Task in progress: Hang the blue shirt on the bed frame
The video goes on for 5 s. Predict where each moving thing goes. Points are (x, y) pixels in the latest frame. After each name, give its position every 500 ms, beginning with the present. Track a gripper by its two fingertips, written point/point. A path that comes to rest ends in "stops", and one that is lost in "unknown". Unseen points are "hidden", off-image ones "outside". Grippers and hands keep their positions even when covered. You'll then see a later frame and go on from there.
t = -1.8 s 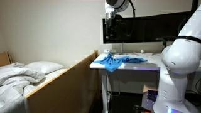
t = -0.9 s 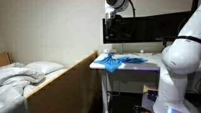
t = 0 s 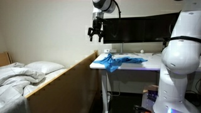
gripper: (100, 42)/(92, 42) (98, 45)/(89, 45) (105, 45)/(97, 46) (110, 44)/(103, 45) (112, 44)/(105, 44) (110, 47)/(103, 47) (111, 50)/(104, 50) (112, 52)/(105, 51) (111, 52)/(105, 51) (113, 52)/(107, 51) (113, 54)/(107, 53)

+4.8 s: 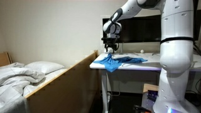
blue shirt: (117, 62) (117, 62) (117, 62) (117, 62) (115, 62) (107, 60) (105, 57) (102, 57) (95, 56) (88, 55) (84, 59)
gripper: (113, 53)/(107, 52) (112, 55)/(106, 54) (110, 59)/(106, 58) (109, 60)/(107, 60) (106, 57)/(106, 57) (99, 49)/(99, 49) (98, 43)/(98, 43) (97, 43)/(96, 43) (90, 41)/(89, 41) (81, 37)/(80, 37) (74, 36)/(73, 36)

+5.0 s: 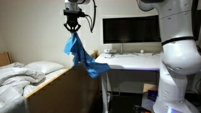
blue shirt: (84, 59) (73, 59) (71, 60) (72, 68) (71, 67) (67, 64) (64, 62) (66, 63) (69, 65) (71, 67) (74, 72)
gripper: (74, 36)/(73, 36) (67, 37)/(66, 37) (63, 40)/(62, 40) (62, 51)/(61, 51) (60, 51)/(59, 51) (53, 47)/(52, 47) (50, 45)/(49, 45) (53, 45)/(52, 45) (57, 46)/(56, 46) (57, 47)/(56, 47) (60, 46)/(53, 47)

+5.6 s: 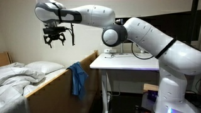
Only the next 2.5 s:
gripper: (63, 45)/(52, 47) (64, 42)/(52, 44) (69, 38)/(58, 39) (77, 37)/(67, 37) (77, 34)/(68, 34) (75, 32)/(65, 31)

